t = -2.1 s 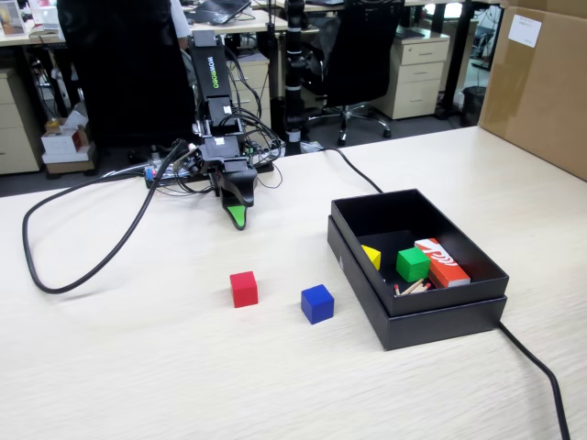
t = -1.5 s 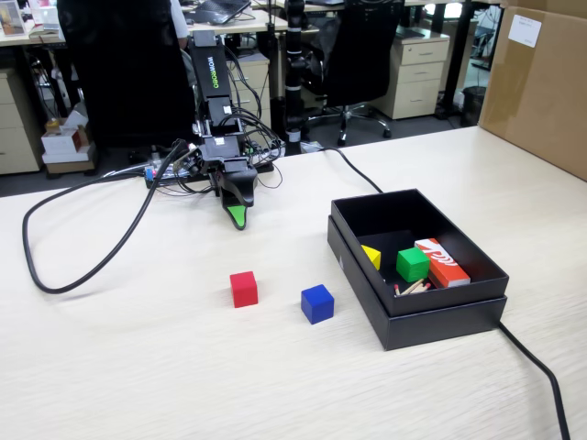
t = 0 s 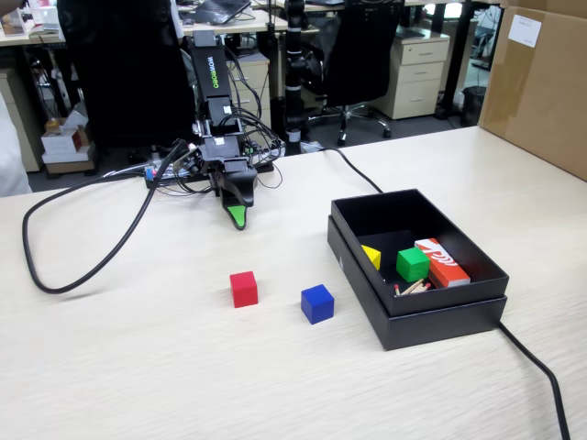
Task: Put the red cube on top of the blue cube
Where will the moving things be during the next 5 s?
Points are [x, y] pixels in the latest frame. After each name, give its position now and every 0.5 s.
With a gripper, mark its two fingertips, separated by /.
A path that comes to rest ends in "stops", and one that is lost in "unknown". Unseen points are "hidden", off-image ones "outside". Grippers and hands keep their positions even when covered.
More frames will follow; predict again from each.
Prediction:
red cube: [244, 290] [244, 290] [244, 290] [244, 290] [244, 290] [244, 290] [244, 290] [244, 290] [243, 284] [256, 261] [291, 243]
black robot gripper: [240, 228]/[249, 205] [240, 228]/[249, 205] [240, 217]/[246, 210] [240, 215]/[247, 218] [237, 239]/[242, 249] [235, 263]/[238, 279] [238, 277]/[240, 295] [240, 283]/[243, 304] [240, 283]/[240, 300] [252, 264]/[254, 278] [286, 247]/[292, 259]

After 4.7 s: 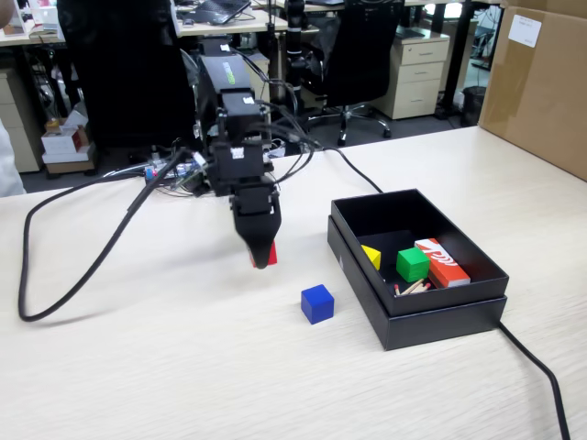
red cube: [262, 250] [311, 237] [316, 272] [318, 279] [320, 283] stops
black robot gripper: [259, 254]/[261, 268] [304, 243]/[312, 254] [311, 276]/[319, 290] [312, 282]/[319, 297] [309, 276]/[324, 288] [297, 238]/[316, 236] [259, 204]/[274, 198] [247, 214]/[255, 205] [247, 228]/[250, 207] stops

